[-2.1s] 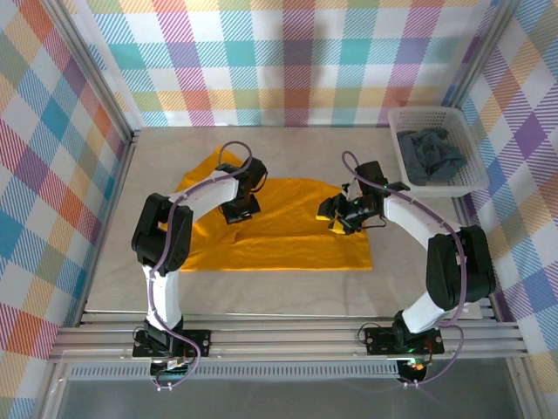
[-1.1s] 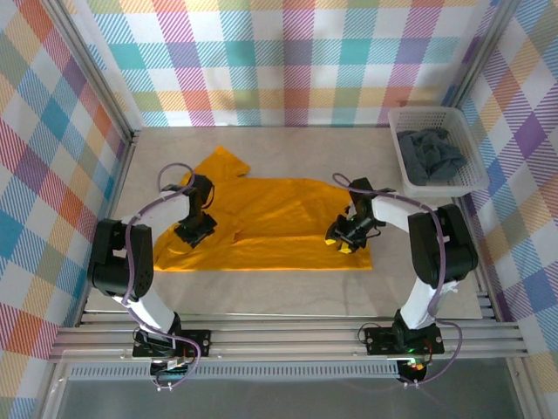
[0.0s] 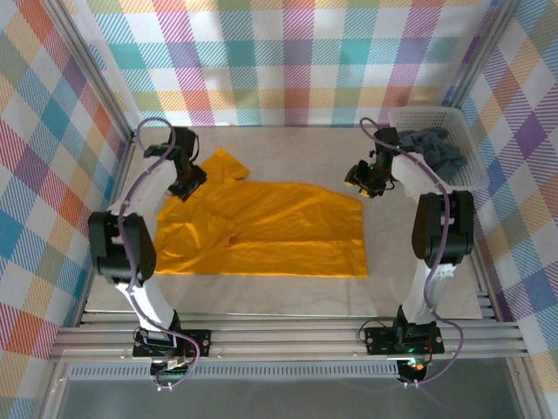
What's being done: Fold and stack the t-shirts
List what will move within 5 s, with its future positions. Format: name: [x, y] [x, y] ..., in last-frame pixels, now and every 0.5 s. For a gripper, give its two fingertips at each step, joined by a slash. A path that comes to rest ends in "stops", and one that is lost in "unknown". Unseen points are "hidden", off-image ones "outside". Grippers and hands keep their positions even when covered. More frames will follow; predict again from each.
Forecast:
orange t-shirt: [255, 226] [255, 226] [255, 226] [255, 226] [255, 226] [255, 227] [256, 230] [259, 233] [259, 239] stops
robot's left gripper: [186, 196]/[196, 186] [192, 154]/[204, 145] [204, 149]/[218, 140] [212, 157]/[222, 153] [214, 159]/[214, 158] [210, 154]/[211, 154] [209, 170]/[210, 170] [203, 178]/[204, 178] [184, 222]/[185, 222] [180, 235]/[181, 235] [181, 235]/[181, 235]
robot's right gripper: [348, 184]/[358, 192] [343, 183]/[354, 189] [339, 187]/[351, 194] [337, 187]/[349, 194] [343, 186]/[355, 193] [336, 185]/[350, 189] [330, 193]/[343, 194] [336, 197]/[336, 197] [332, 216]/[332, 216] [335, 217]/[348, 218] [337, 220]/[348, 224]

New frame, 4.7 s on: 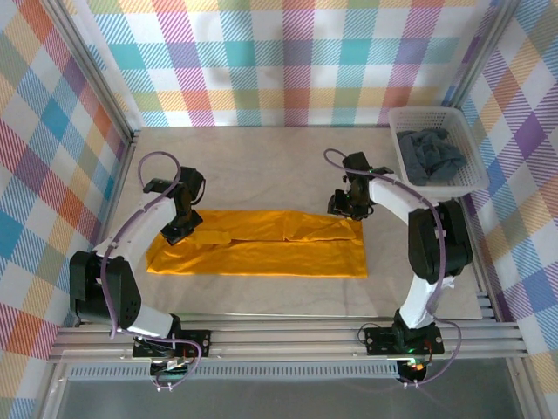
robot's left gripper: [180, 235]/[181, 235] [181, 235]/[181, 235] [181, 235]/[181, 235] [181, 235]/[182, 235] [181, 236]/[182, 235] [183, 227]/[183, 227] [189, 173]/[189, 172] [176, 183]/[176, 183] [171, 219]/[172, 219] [170, 238]/[171, 238] [170, 244]/[170, 244]
robot's right gripper: [333, 212]/[346, 215] [339, 221]/[350, 224] [338, 218]/[347, 218] [338, 219]/[344, 219] [341, 224]/[347, 224] [347, 217]/[347, 217] [347, 175]/[347, 175] [350, 186]/[350, 186] [354, 211]/[354, 211] [363, 221]/[363, 221] [363, 231]/[363, 231]

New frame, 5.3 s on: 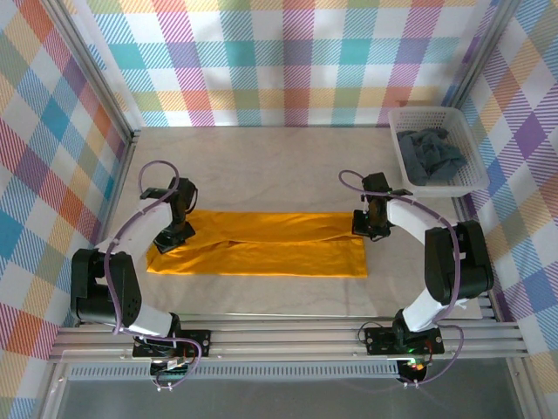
orange t-shirt: [258, 244] [258, 244] [258, 244] [258, 244] [258, 244] [258, 244] [258, 243] [261, 234] [266, 219] stops
robot's left gripper: [171, 246]/[172, 246] [174, 248]/[175, 247] [175, 248]/[175, 248] [174, 250]/[175, 250] [167, 249]/[184, 242] [158, 214]/[169, 204] [163, 214]/[164, 212] [158, 212]/[158, 211] [163, 207]/[168, 199] [183, 197]/[197, 185] [209, 212]/[223, 204]
robot's right gripper: [361, 232]/[361, 232] [357, 232]/[367, 234] [349, 231]/[354, 232] [352, 242]/[353, 243] [349, 225]/[354, 227] [338, 224]/[344, 228] [338, 223]/[344, 227] [342, 214]/[348, 218] [345, 188]/[354, 193] [329, 175]/[339, 181] [310, 185]/[320, 192]

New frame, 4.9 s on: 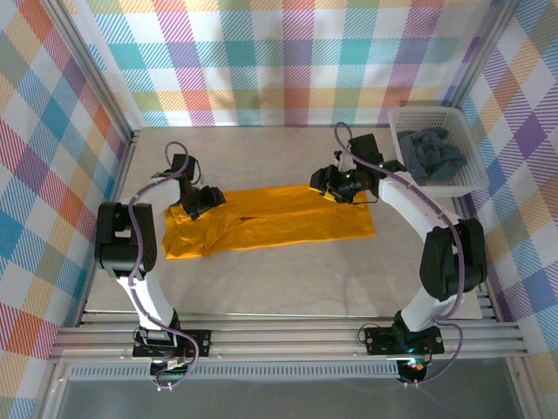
robot's left gripper: [207, 212]/[222, 204] [218, 220]/[229, 215] [227, 219]/[229, 218] [237, 236]/[243, 233] [232, 230]/[243, 225] [231, 245]/[239, 240] [208, 228]/[218, 222] [193, 255]/[201, 247] [202, 263]/[209, 257] [202, 253]/[203, 253] [193, 238]/[193, 238]
robot's right gripper: [310, 187]/[320, 193] [311, 186]/[321, 193] [311, 186]/[321, 193] [310, 187]/[320, 194] [310, 187]/[320, 194] [309, 188]/[319, 194] [303, 189]/[313, 196] [288, 193]/[296, 198] stops

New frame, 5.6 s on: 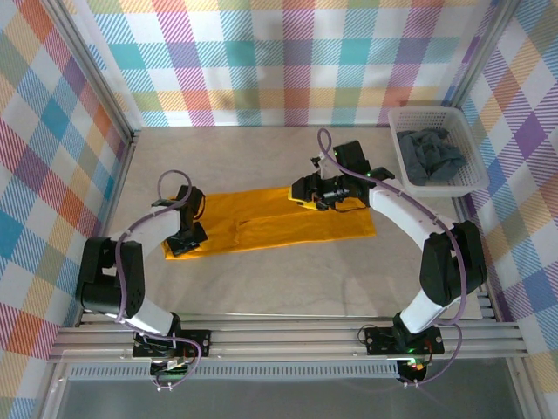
orange t-shirt: [266, 219] [266, 219] [266, 219] [266, 215] [286, 213] [307, 211] [316, 210] [310, 212] [296, 216] stops
robot's left gripper: [189, 248]/[190, 247] [174, 245]/[185, 240] [194, 237]/[200, 231] [203, 226]/[205, 224] [250, 164]/[252, 161] [283, 151]/[289, 142] [281, 162]/[290, 153] [294, 237]/[301, 232] [263, 237]/[274, 229] [247, 285]/[261, 279] [252, 295]/[264, 291]
robot's right gripper: [289, 197]/[297, 202] [307, 195]/[317, 201] [335, 189]/[344, 193] [345, 207]/[354, 210] [330, 270]/[341, 273] [297, 271]/[308, 274] [338, 241]/[349, 246] [334, 263]/[345, 267] [310, 268]/[322, 273] [323, 283]/[336, 289] [319, 292]/[330, 299]

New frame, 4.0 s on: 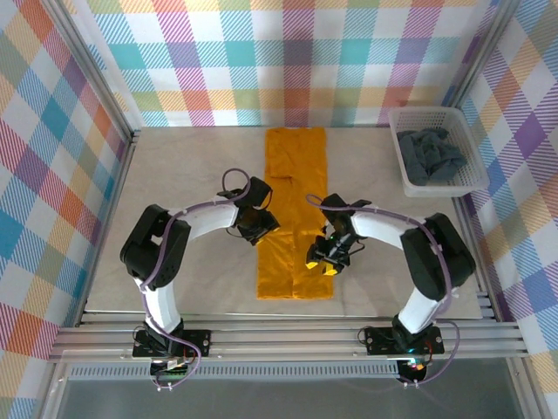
orange t-shirt: [296, 216] [296, 216] [296, 216] [296, 216] [296, 216] [295, 198] [295, 185] stops
robot's left gripper: [262, 238]/[273, 229] [247, 287]/[261, 282] [252, 295]/[264, 291] [254, 295]/[261, 293] [263, 292]/[264, 292] [271, 239]/[271, 239] [269, 186]/[270, 186] [270, 186]/[270, 186] [249, 214]/[261, 201] [263, 237]/[272, 224] [270, 229]/[270, 229]
robot's right gripper: [310, 267]/[323, 272] [323, 283]/[336, 290] [319, 293]/[330, 299] [321, 294]/[331, 300] [323, 293]/[323, 293] [319, 242]/[319, 242] [320, 185]/[320, 185] [319, 187]/[319, 188] [324, 195]/[334, 204] [319, 223]/[328, 232] [323, 225]/[323, 225]

